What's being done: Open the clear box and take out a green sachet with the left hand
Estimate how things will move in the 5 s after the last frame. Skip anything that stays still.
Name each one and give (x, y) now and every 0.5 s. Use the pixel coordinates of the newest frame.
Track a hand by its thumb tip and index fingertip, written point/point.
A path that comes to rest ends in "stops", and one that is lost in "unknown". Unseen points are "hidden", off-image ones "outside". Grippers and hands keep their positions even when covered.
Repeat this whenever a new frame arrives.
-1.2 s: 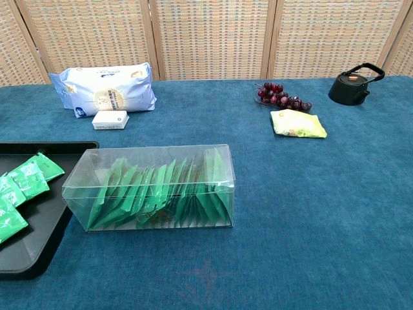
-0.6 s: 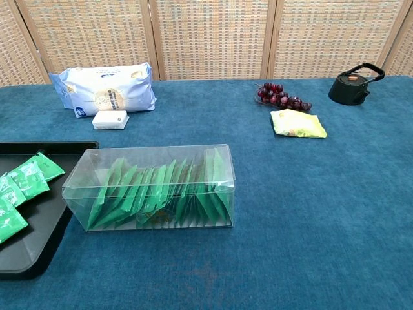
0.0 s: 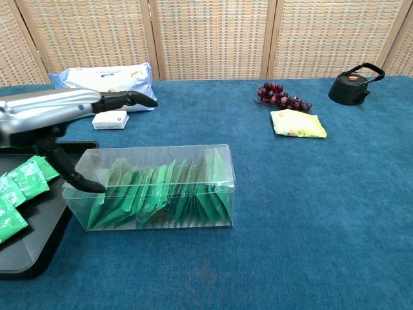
clear plastic box with hinged lid: (152, 186) (153, 186) (154, 184) (155, 179) (156, 169) (156, 161) (157, 160) (156, 164) (154, 165) (154, 168) (154, 172)
left robot hand: (105, 190)/(157, 105) (125, 195)/(174, 116) (131, 185)/(175, 117) (134, 152)/(170, 89) (129, 122)/(157, 75) (119, 114)/(139, 94) (110, 119)/(121, 123) (107, 121)/(115, 131) (105, 120)/(119, 130) (103, 117)/(124, 92) (111, 110)/(142, 61)

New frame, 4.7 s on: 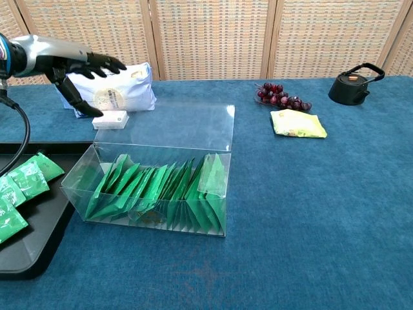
bunch of green sachets: (170, 193) (170, 193) (170, 193) (170, 193) (170, 194) (170, 193) (168, 193) (169, 185) (171, 169) (182, 143) (179, 112)
left robot hand: (102, 114)/(125, 68) (117, 108)/(154, 56) (149, 163)/(190, 133) (166, 176)/(203, 150) (171, 182)/(198, 162) (172, 177)/(185, 167) (173, 170)/(178, 168) (176, 162)/(180, 161) (177, 142)/(183, 141) (179, 112)/(185, 109) (169, 78)/(175, 73)

